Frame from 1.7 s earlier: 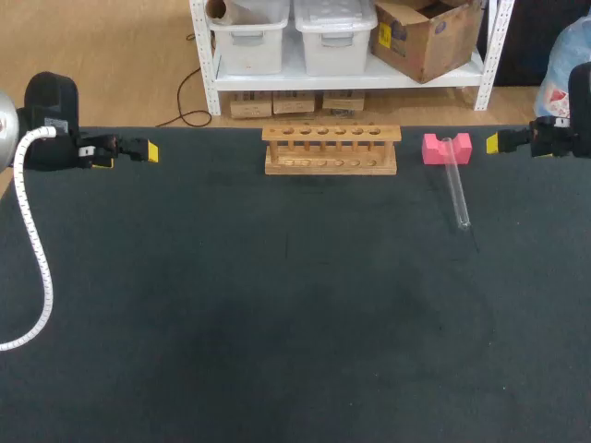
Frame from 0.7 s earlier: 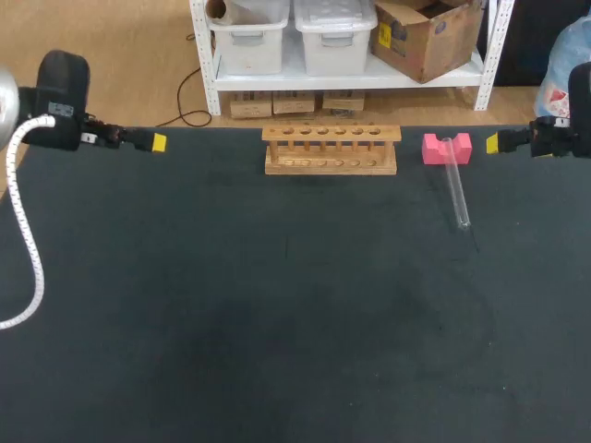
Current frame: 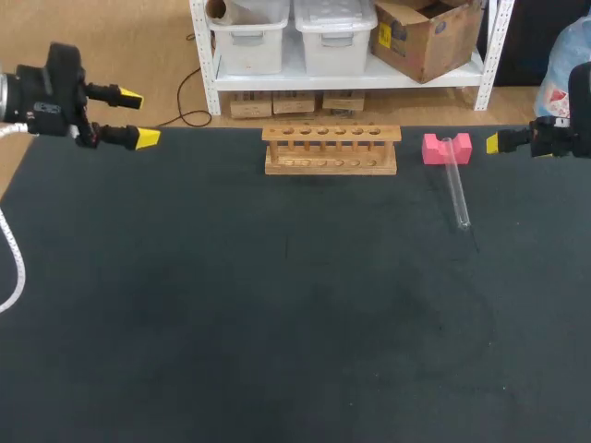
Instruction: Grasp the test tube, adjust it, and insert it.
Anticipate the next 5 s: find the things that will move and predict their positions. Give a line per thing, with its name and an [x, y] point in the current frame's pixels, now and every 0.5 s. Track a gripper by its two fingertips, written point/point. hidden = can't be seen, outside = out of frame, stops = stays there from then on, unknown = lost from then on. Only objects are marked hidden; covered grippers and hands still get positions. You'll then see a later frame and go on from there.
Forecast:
robot's left gripper: [140, 104]/[155, 136] [174, 104]/[177, 140] [199, 109]/[198, 142] [206, 108]/[201, 139] stops
robot's right gripper: [492, 147]/[533, 150] [492, 147]/[533, 150] [492, 147]/[533, 150] [492, 147]/[533, 150] [481, 134]/[524, 131] [460, 137]/[507, 132] [445, 151]/[495, 145] [434, 164]/[486, 162] [434, 177]/[485, 176] [435, 178]/[487, 178] [439, 178]/[491, 179]

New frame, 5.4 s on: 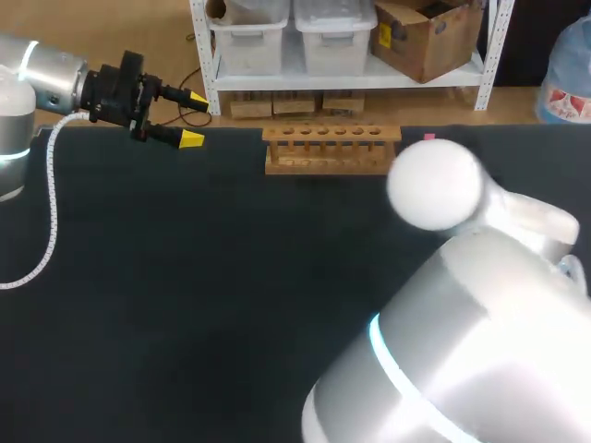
clear glass test tube: hidden hidden [456, 184] [456, 184] [456, 184] [456, 184] [456, 183] [453, 177] [447, 167] [426, 161] [383, 162]
robot's right gripper: [437, 178]/[489, 182] [438, 182]/[490, 180] [434, 186]/[485, 183] [431, 186]/[480, 182] [433, 186]/[474, 181] [441, 186]/[463, 184] [450, 185]/[461, 184] [455, 185]/[466, 185] [452, 164]/[464, 164] [426, 156]/[438, 157] [379, 158]/[391, 159]

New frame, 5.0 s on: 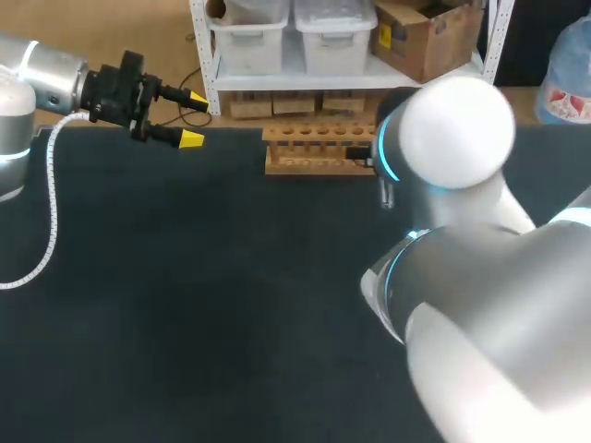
clear glass test tube: [385, 162] [361, 163] [354, 166] [352, 172] [351, 177] [353, 162] [356, 140] [359, 111] [361, 78] [362, 66] [361, 73]
robot's right gripper: [382, 158]/[394, 158] [355, 162]/[367, 162] [350, 165]/[361, 166] [348, 170]/[360, 170] [347, 172]/[358, 172] [347, 171]/[358, 171] [347, 147]/[359, 148] [356, 102]/[369, 103] [350, 74]/[362, 75] [358, 67]/[370, 68] [356, 71]/[368, 72]

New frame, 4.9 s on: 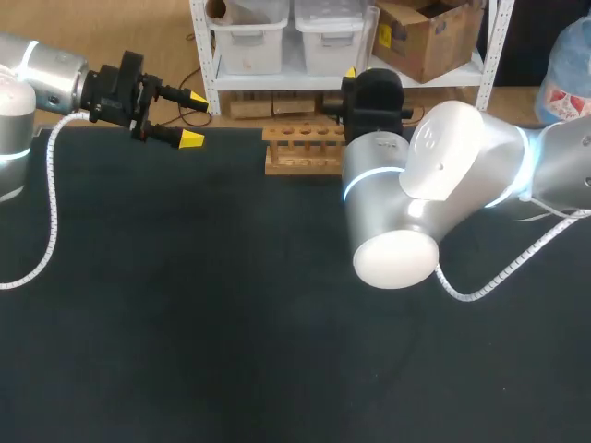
clear glass test tube: [361, 72] [363, 77] [366, 83] [365, 91] [362, 104] [360, 109] [361, 113] stops
robot's right gripper: [356, 70]/[367, 71] [357, 75]/[369, 75] [362, 80]/[374, 80] [361, 87]/[373, 88] [357, 102]/[368, 103] [355, 109]/[366, 110] [356, 113]/[366, 114] [356, 111]/[367, 112] [357, 110]/[368, 111] [356, 114]/[367, 114] [355, 115]/[366, 115]

